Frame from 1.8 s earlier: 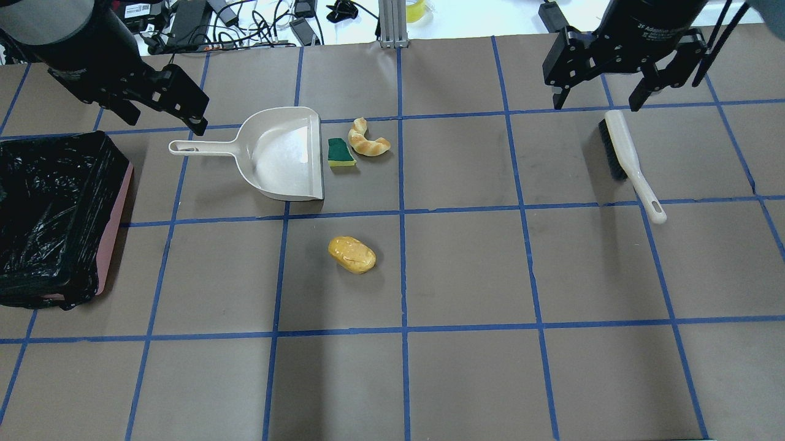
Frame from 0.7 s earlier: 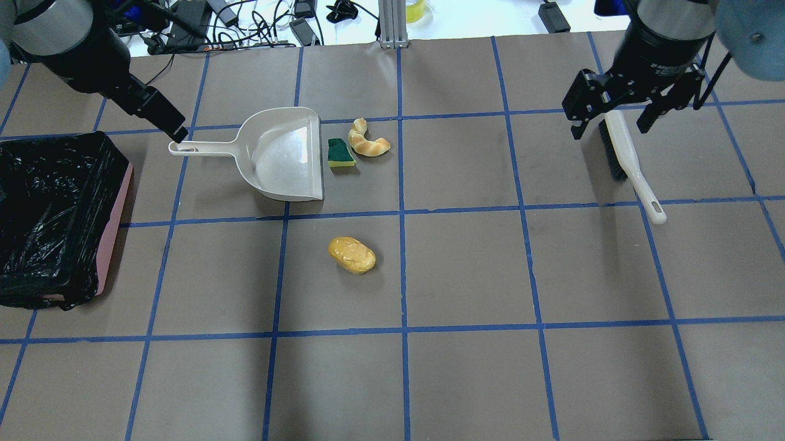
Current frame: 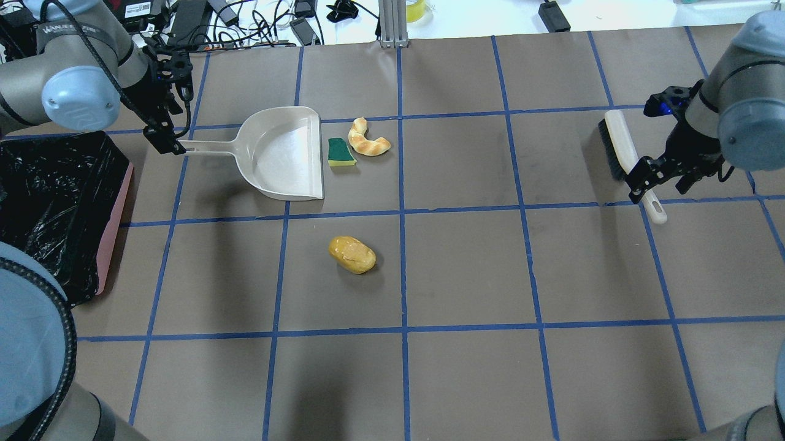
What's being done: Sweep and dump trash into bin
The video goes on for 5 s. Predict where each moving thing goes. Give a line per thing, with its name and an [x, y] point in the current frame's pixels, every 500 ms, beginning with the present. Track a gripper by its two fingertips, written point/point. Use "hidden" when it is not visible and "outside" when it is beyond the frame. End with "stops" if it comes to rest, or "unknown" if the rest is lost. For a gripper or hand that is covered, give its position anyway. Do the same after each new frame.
white dustpan: [267, 153] [267, 153] [267, 153] [267, 153] [272, 154] [279, 156] [281, 159] [281, 159] [281, 159] [261, 176] [250, 200]
white hand brush with black bristles: [629, 160] [629, 160] [628, 160] [630, 158] [589, 158] [524, 159] [422, 167] [354, 170] [290, 171] [342, 196] [386, 240]
green and yellow sponge: [341, 153] [341, 153] [341, 153] [341, 153] [343, 153] [346, 152] [347, 153] [320, 154] hidden hidden [248, 200]
croissant: [367, 140] [367, 140] [367, 140] [367, 140] [367, 140] [367, 140] [366, 140] [339, 138] hidden hidden [289, 174]
robot's left gripper: [179, 118]/[182, 155] [187, 138]/[185, 171] [194, 145]/[191, 175] [197, 147]/[193, 173] [202, 151]/[200, 168] [212, 154]/[211, 166] [213, 155]/[211, 167] [212, 155]/[210, 167] [211, 154]/[209, 166] [195, 161]/[192, 173] [173, 193]/[170, 206]
robot's right gripper: [632, 200]/[675, 193] [628, 220]/[668, 213] [638, 219]/[656, 218] [642, 216]/[655, 215] [630, 210]/[645, 208] [537, 214]/[551, 211] [428, 222]/[442, 220] [344, 228]/[357, 226] [294, 229]/[308, 227] [333, 245]/[350, 244] [375, 304]/[392, 309]

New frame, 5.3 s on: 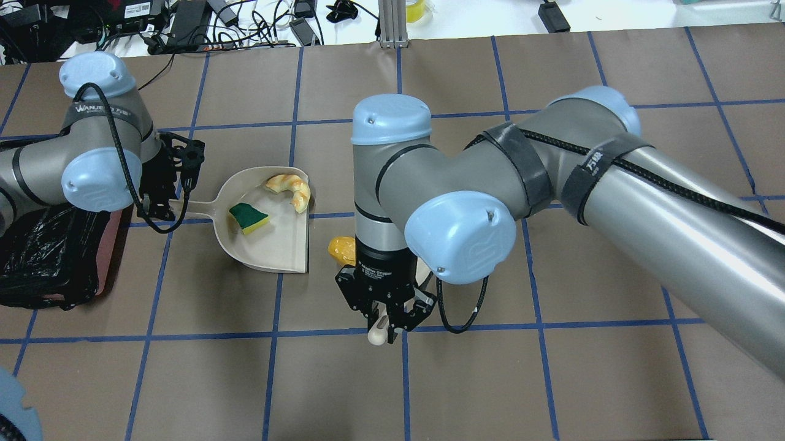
white dustpan: [251, 218] [258, 237] [262, 243] [262, 237] [248, 222] [213, 192] [178, 163] [103, 163] [24, 185] [8, 212] [8, 220]
white hand brush with black bristles: [399, 277] [355, 269] [302, 248] [291, 218] [353, 183] [466, 148] [580, 112] [618, 118] [625, 134] [628, 144] [629, 146]
green and yellow sponge: [249, 217] [256, 237] hidden hidden [238, 222] [203, 195] [168, 168] [94, 172] [13, 194] hidden hidden
croissant: [291, 190] [292, 207] hidden hidden [255, 203] [222, 177] [189, 151] [115, 152] [29, 174] hidden [18, 191]
yellow potato-like lump: [352, 255] hidden hidden [275, 270] [259, 252] [227, 223] [194, 194] [124, 191] [39, 208] [9, 222] [42, 228]
robot's left gripper: [176, 219]/[173, 233] [183, 242]/[180, 257] [183, 238]/[180, 253] [176, 229]/[174, 244] [180, 226]/[178, 242] [166, 219]/[166, 234] [82, 177]/[82, 192] outside outside outside outside
robot's right gripper: [367, 344]/[383, 352] [321, 331]/[336, 337] [254, 290]/[270, 294] [258, 283]/[273, 285] [327, 230]/[343, 232] [475, 173]/[490, 173] [599, 161]/[615, 160] [639, 175]/[653, 174] [642, 190]/[656, 189] [644, 200]/[657, 199] [643, 201]/[658, 200]

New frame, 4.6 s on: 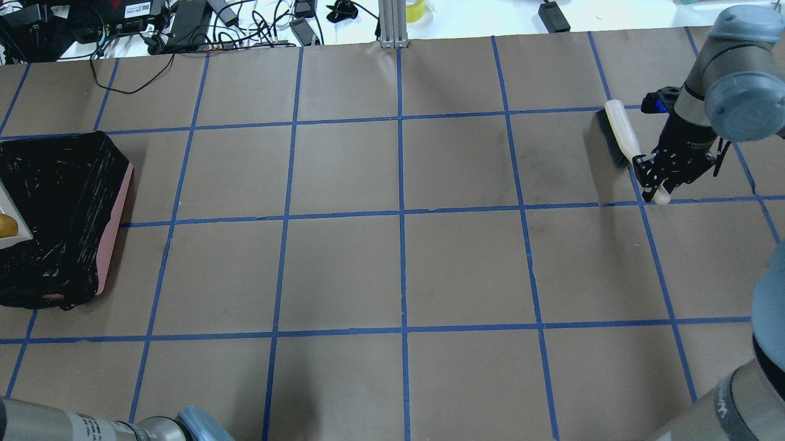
white dustpan: [6, 218] [8, 220] [10, 211] [12, 201] [12, 198] [17, 186] [34, 171] [126, 130] [222, 116] [284, 156] [281, 165]
green and yellow sponge: hidden hidden hidden [17, 200] [51, 217] [58, 217] stops
croissant: hidden [18, 191] [51, 187] [81, 184] stops
yellow potato-like lump: [4, 225] [53, 229] hidden hidden hidden hidden hidden hidden hidden hidden hidden
robot's left gripper: outside outside outside outside outside outside outside [40, 132]/[38, 149] [175, 129]/[174, 143] [216, 147]/[213, 160] [213, 149]/[209, 162]
robot's right gripper: [644, 201]/[658, 200] [639, 201]/[662, 199] [633, 196]/[669, 194] [641, 169]/[687, 164] [661, 137]/[715, 128] [600, 126]/[662, 116] [552, 126]/[622, 116] [547, 128]/[618, 120] [545, 126]/[615, 118] [545, 128]/[615, 120] [544, 132]/[613, 125]

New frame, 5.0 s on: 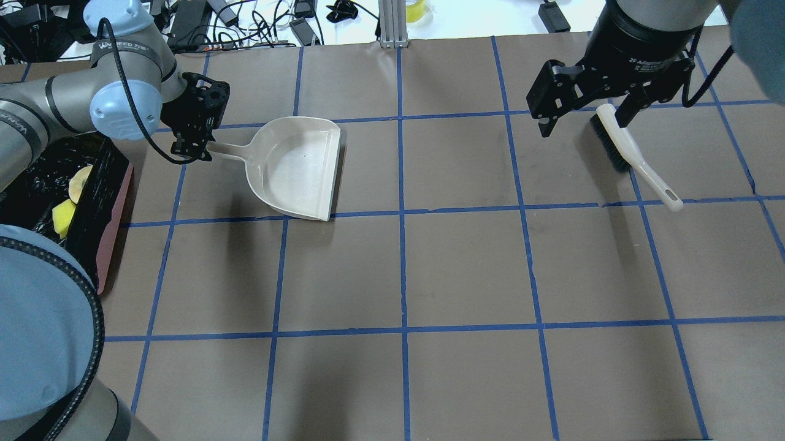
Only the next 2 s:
robot's left gripper: [213, 149]/[209, 162] [211, 149]/[207, 161] [204, 152]/[200, 164] [194, 135]/[190, 161] [197, 113]/[208, 149]

